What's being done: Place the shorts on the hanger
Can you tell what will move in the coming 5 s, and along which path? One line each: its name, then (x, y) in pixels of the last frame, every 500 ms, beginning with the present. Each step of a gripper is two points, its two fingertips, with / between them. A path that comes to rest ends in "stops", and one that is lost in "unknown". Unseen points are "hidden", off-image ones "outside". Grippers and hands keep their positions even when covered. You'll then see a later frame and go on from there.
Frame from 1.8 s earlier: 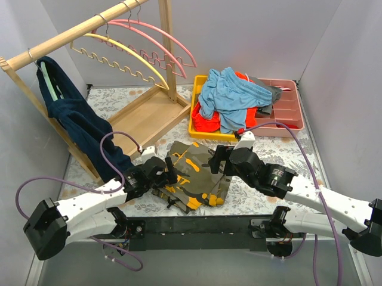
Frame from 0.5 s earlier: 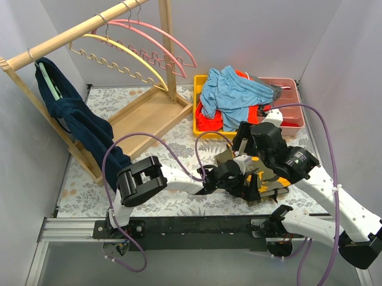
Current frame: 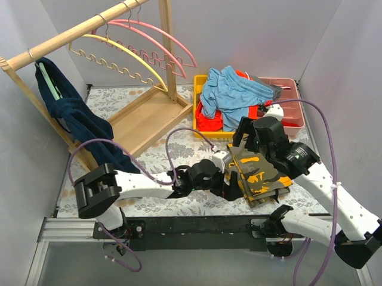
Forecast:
light blue shorts: (231, 96) (231, 96) (231, 96) (230, 94) (227, 111) (225, 137) (224, 148) (224, 148) (223, 148) (212, 131) (203, 132)
robot's left gripper: (226, 185)/(243, 194) (178, 167)/(199, 166) (170, 170)/(192, 170) (168, 165)/(190, 165) (163, 157)/(185, 155) (171, 154)/(194, 155) (187, 151)/(204, 155) (187, 151)/(199, 154) (193, 155)/(195, 155) (175, 111)/(177, 111) (170, 89)/(173, 89)
robot's right gripper: (235, 136)/(256, 139) (255, 95)/(272, 104) (261, 92)/(274, 100) (259, 81)/(259, 81) (253, 58)/(253, 58) (229, 195)/(229, 195) (234, 190)/(234, 190) (236, 190)/(236, 190) (237, 188)/(237, 188) (246, 142)/(246, 142) (260, 92)/(260, 92)

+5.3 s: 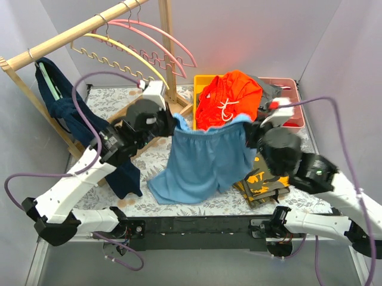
light blue shorts: (203, 162) (199, 179) stops
yellow hanger: (121, 58) (121, 58) (121, 58) (121, 58) (121, 58) (121, 58) (125, 58) (115, 50) (112, 65) (124, 103) (145, 113)
robot's left gripper: (174, 121)/(176, 121) (165, 166)/(178, 166) (151, 115)/(172, 112) (116, 71)/(138, 60) (128, 69)/(144, 60) (136, 62)/(146, 55) (138, 56)/(144, 52) (141, 55)/(142, 54) (139, 65)/(141, 64) (146, 105)/(148, 105) (154, 143)/(155, 144)
robot's right gripper: (246, 123)/(246, 123) (226, 172)/(243, 173) (220, 156)/(240, 156) (219, 161)/(238, 161) (221, 161)/(241, 161) (218, 160)/(236, 159) (216, 160)/(234, 159) (216, 161)/(234, 159) (216, 161)/(234, 159) (217, 159)/(235, 155) (217, 146)/(234, 138)

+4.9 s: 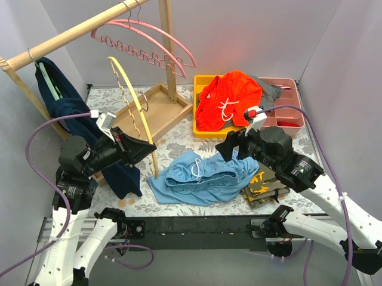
yellow hanger: (135, 114) (180, 110) (214, 146) (207, 171) (208, 170) (208, 171) (208, 169) (210, 168) (210, 167) (208, 163) (203, 162)
robot's left gripper: (155, 144)/(156, 145) (186, 155)/(186, 157) (210, 175)/(210, 177) (203, 188)/(203, 188) (204, 185)/(204, 186) (206, 185)/(206, 186) (207, 185)/(207, 185) (208, 167)/(213, 169) (199, 156)/(210, 164) (198, 159)/(209, 169) (201, 164)/(204, 167)
robot's right gripper: (217, 145)/(234, 137) (226, 137)/(244, 127) (239, 139)/(256, 128) (218, 149)/(229, 141) (214, 152)/(221, 146) (209, 147)/(215, 143) (210, 139)/(211, 139) (217, 136)/(217, 136) (222, 133)/(222, 133) (221, 129)/(221, 129) (219, 128)/(219, 128)

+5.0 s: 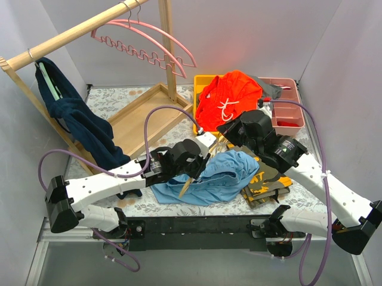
light blue shorts: (201, 179) (201, 179) (201, 179) (201, 179) (201, 179) (201, 179) (201, 179) (202, 178) (203, 176) (202, 173) (201, 166)
yellow hanger: (202, 162) (192, 162) (187, 164) (179, 172) (178, 177) (179, 180) (180, 182) (183, 181) (187, 175) (183, 162) (186, 155)
robot's left gripper: (201, 164)/(204, 167) (193, 164)/(195, 166) (178, 175)/(180, 177) (168, 180)/(170, 183) (168, 186)/(170, 189) (167, 188)/(168, 191) (168, 190)/(169, 193) (169, 189)/(171, 192) (178, 181)/(180, 183) (181, 167)/(183, 169) (181, 160)/(183, 162)
robot's right gripper: (219, 128)/(219, 128) (212, 127)/(225, 132) (230, 159)/(237, 159) (231, 171)/(236, 171) (231, 173)/(237, 173) (233, 175)/(238, 175) (239, 174)/(239, 174) (238, 168)/(238, 168) (230, 139)/(230, 139) (207, 134)/(208, 134) (215, 148)/(227, 146)

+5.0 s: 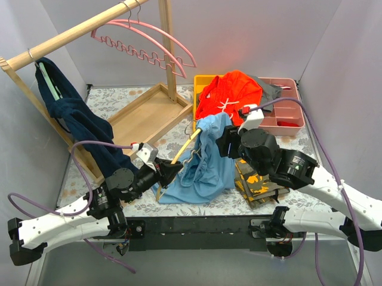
light blue shorts: (201, 166) (199, 162) (198, 160) (198, 157) (198, 154) (198, 154) (198, 153) (196, 150) (189, 168) (184, 171) (184, 170)
yellow hanger: (186, 155) (188, 150) (188, 148) (191, 144) (193, 141) (195, 139) (196, 138) (199, 125) (190, 146) (186, 147) (185, 146)
robot's left gripper: (180, 162)/(182, 163) (182, 158)/(184, 159) (183, 158)/(185, 159) (184, 155)/(186, 156) (190, 150)/(192, 151) (193, 149)/(195, 150) (191, 150)/(193, 151) (195, 132)/(198, 133) (186, 153)/(188, 154) (182, 157)/(184, 158) (177, 155)/(180, 156)
robot's right gripper: (216, 140)/(230, 137) (196, 173)/(205, 171) (196, 170)/(206, 170) (197, 173)/(197, 173) (191, 188)/(191, 188) (190, 191)/(190, 191) (190, 179)/(190, 179) (195, 147)/(195, 147) (204, 153)/(217, 147) (208, 141)/(219, 137) (206, 144)/(215, 141)

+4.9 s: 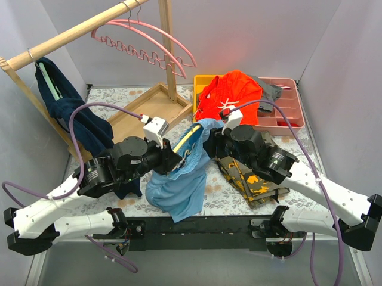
light blue shorts: (184, 170) (184, 169) (186, 166) (186, 165) (182, 164) (170, 157) (159, 161) (153, 159) (153, 146) (140, 121) (126, 109)
yellow hanger: (185, 146) (182, 143) (185, 140) (186, 138) (176, 137) (162, 123) (152, 124) (140, 119) (140, 99) (128, 81) (112, 74)
robot's left gripper: (179, 155)/(182, 157) (177, 153)/(180, 154) (178, 153)/(180, 154) (179, 153)/(182, 154) (170, 150)/(172, 151) (153, 136)/(155, 138) (146, 134)/(149, 135) (138, 130)/(141, 130) (145, 110)/(149, 110) (131, 85)/(135, 84) (118, 81)/(122, 80)
robot's right gripper: (203, 144)/(212, 140) (199, 147)/(208, 143) (202, 135)/(202, 135) (207, 126)/(209, 126) (212, 118)/(226, 116) (217, 102)/(230, 103) (186, 135)/(197, 133) (164, 146)/(174, 143) (154, 140)/(164, 137) (157, 145)/(167, 142) (159, 146)/(170, 142)

